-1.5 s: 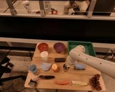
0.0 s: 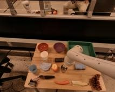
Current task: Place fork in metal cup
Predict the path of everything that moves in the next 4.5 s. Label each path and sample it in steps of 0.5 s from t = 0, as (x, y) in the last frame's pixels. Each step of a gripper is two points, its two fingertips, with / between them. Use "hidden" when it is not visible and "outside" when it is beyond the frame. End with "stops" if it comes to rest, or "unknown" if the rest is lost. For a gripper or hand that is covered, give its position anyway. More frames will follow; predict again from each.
robot's right gripper: (64, 66)/(64, 65) (64, 66)/(64, 65) (64, 66)/(63, 66) (64, 66)/(63, 66) (64, 66)/(63, 66) (64, 67)/(63, 66) (64, 69)/(62, 63) (64, 69)/(62, 63) (64, 69)/(62, 63) (66, 71)/(61, 60)

